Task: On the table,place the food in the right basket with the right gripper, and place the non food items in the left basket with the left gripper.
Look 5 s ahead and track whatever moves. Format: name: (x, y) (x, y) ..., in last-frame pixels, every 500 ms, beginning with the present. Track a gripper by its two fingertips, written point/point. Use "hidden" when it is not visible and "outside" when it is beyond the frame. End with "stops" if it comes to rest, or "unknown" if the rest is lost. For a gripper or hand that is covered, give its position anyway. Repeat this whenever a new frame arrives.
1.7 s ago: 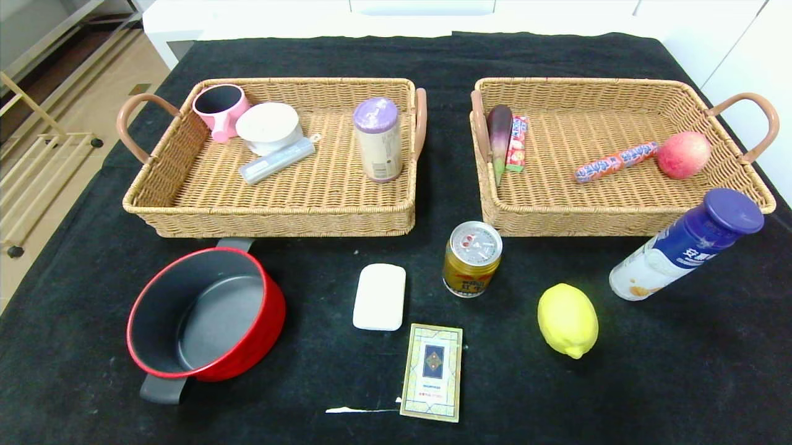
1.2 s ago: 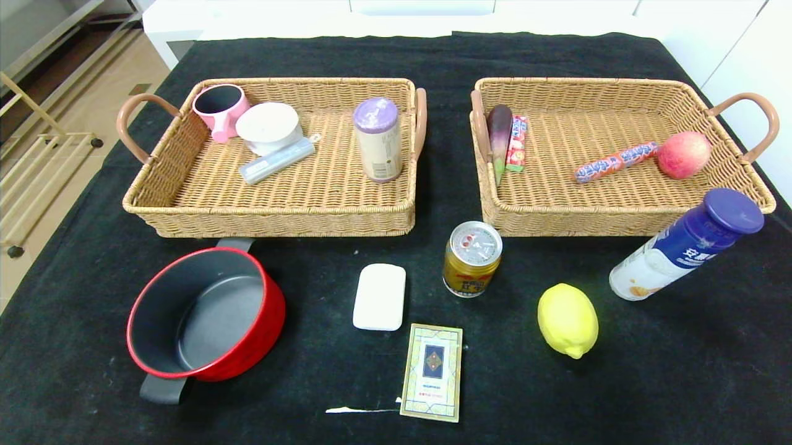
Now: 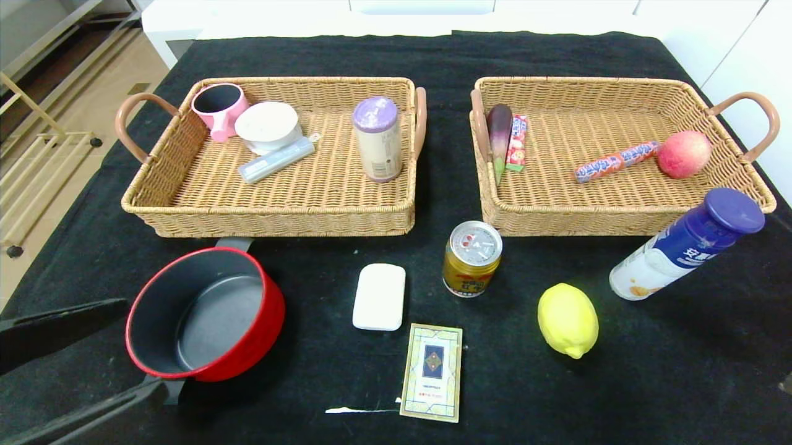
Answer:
robot's left gripper: (128, 310)/(158, 390) (219, 292)/(259, 363) (241, 288)/(282, 363) (242, 279)/(283, 353) stops
robot's right gripper: outside (738, 359)/(777, 318) (720, 375)/(760, 331) (722, 358)/(773, 325) (711, 300)/(789, 295) (673, 277)/(748, 274) (650, 243)/(725, 249) (644, 242)/(719, 248) (662, 245)/(700, 248) (663, 246)/(698, 249) (670, 246)/(705, 248)

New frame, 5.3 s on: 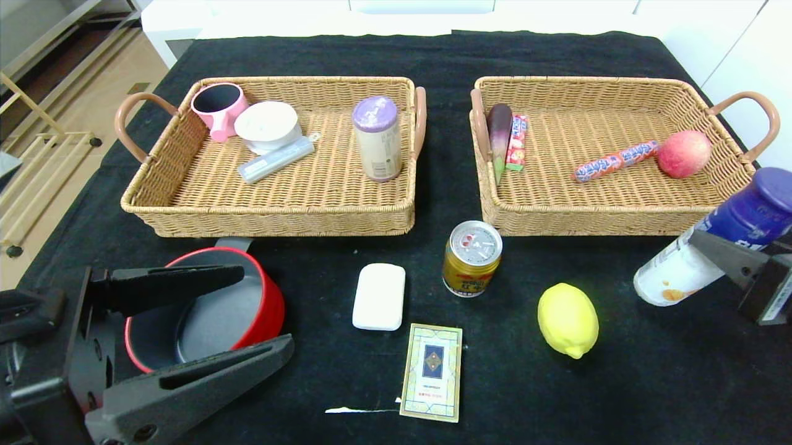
blue and white drink bottle: (720, 237) (728, 132) (682, 111) (632, 96) (605, 94) (602, 102) (600, 109) stops
robot's right gripper: (700, 236)/(737, 237) (727, 119)/(764, 125) (638, 77)/(673, 82) (601, 81)/(631, 85) (590, 90)/(619, 94) (586, 94)/(628, 99) (585, 99)/(641, 105) (597, 121)/(664, 126) (608, 193)/(688, 186) (604, 262)/(688, 260) (569, 282)/(654, 291)

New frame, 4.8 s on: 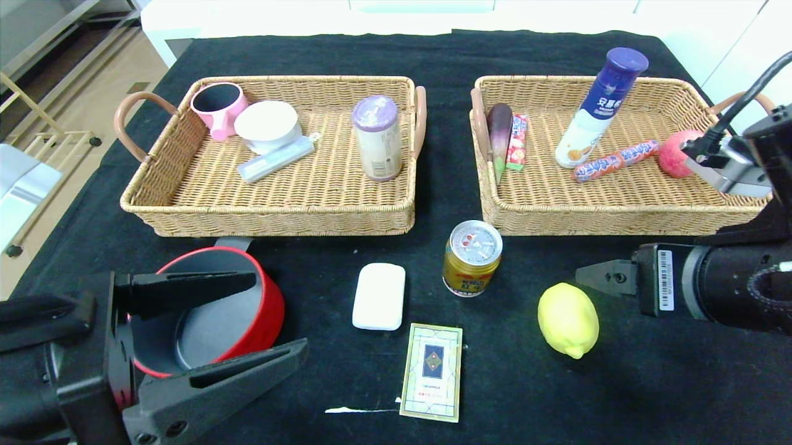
yellow lemon: (568, 319) (568, 319) (568, 319) (568, 319) (568, 319) (568, 319) (568, 319) (567, 320) (569, 317) (589, 295) (625, 254)
robot's left gripper: (251, 282)/(297, 351) (253, 284)/(298, 353) (255, 286)/(301, 354) (255, 286)/(301, 354) (257, 287)/(302, 357) (257, 287)/(302, 357) (257, 288)/(302, 358) (257, 289)/(303, 359) (259, 290)/(304, 360) (260, 290)/(306, 361) (263, 293)/(308, 366)
robot's right gripper: (585, 275)/(670, 282) (552, 292)/(636, 299) (532, 308)/(613, 310) (529, 318)/(609, 318) (526, 322)/(605, 322) (524, 322)/(602, 322) (537, 324)/(588, 324) (538, 326)/(586, 327) (541, 324)/(589, 325) (552, 309)/(602, 309) (592, 263)/(644, 263)

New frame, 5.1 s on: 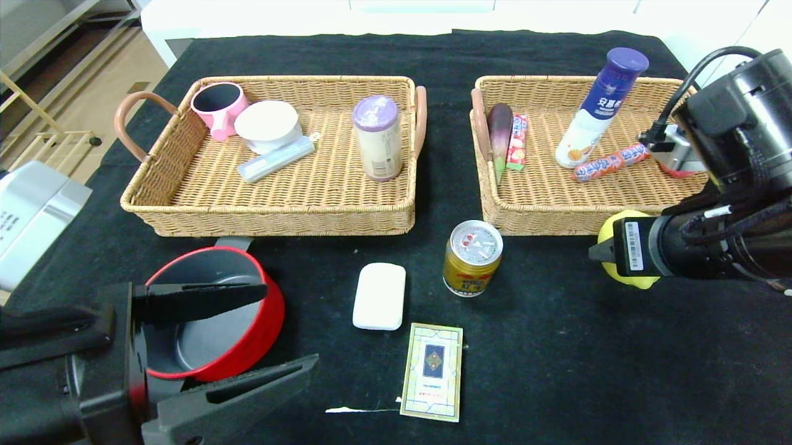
yellow lemon: (630, 248) (651, 200) (661, 157) (656, 149) (646, 163) (641, 179) hidden hidden hidden hidden hidden
robot's left gripper: (263, 293)/(308, 366) (263, 293)/(308, 365) (263, 293)/(308, 366) (263, 293)/(308, 366) (262, 293)/(307, 366) (261, 292)/(306, 366) (261, 293)/(306, 366) (255, 285)/(304, 351) (238, 268)/(288, 326) (227, 261)/(276, 318) (226, 260)/(274, 319)
robot's right gripper: (599, 255)/(650, 255) (632, 205)/(684, 209) (634, 154)/(682, 161) (630, 148)/(675, 156) (615, 155)/(671, 165) (611, 159)/(677, 170) (603, 164)/(678, 174) (539, 187)/(623, 195) (478, 219)/(567, 221) (447, 230)/(534, 229) (430, 237)/(513, 235)

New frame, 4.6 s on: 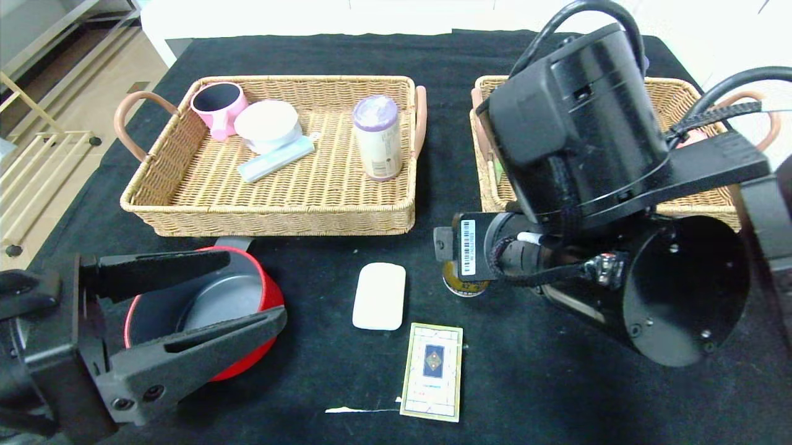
gold drink can: (471, 258) (471, 258) (471, 258) (471, 258) (471, 258) (471, 258) (473, 259) (484, 246) (508, 211) (535, 173) (549, 152)
robot's right gripper: (443, 233)/(529, 231) (431, 238)/(513, 237) (438, 243)/(515, 244) (437, 249)/(511, 250) (443, 250)/(505, 250) (449, 251)/(500, 251) (449, 252)/(499, 252) (453, 243)/(506, 243) (487, 185)/(545, 189) (519, 154)/(575, 162) (530, 135)/(584, 144)

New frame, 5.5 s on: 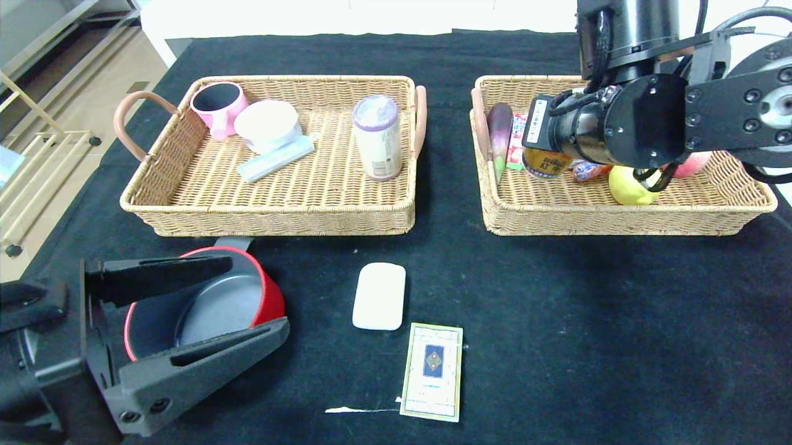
gold drink can: (552, 141) (546, 151) (523, 167) stops
robot's left gripper: (229, 266)/(277, 329) (228, 265)/(276, 328) (228, 266)/(277, 329) (230, 267)/(279, 329) (234, 270)/(284, 332) (232, 270)/(282, 334) (234, 274)/(287, 339) (226, 264)/(283, 327) (210, 247)/(274, 298) (153, 260)/(228, 303) (177, 297)/(249, 341)
robot's right gripper: (534, 126)/(584, 135) (531, 128)/(585, 138) (527, 127)/(594, 139) (517, 157)/(592, 160) (509, 223)/(571, 195) (534, 306)/(573, 246) (564, 344)/(590, 276) (578, 362)/(603, 294) (587, 350)/(613, 285) stops

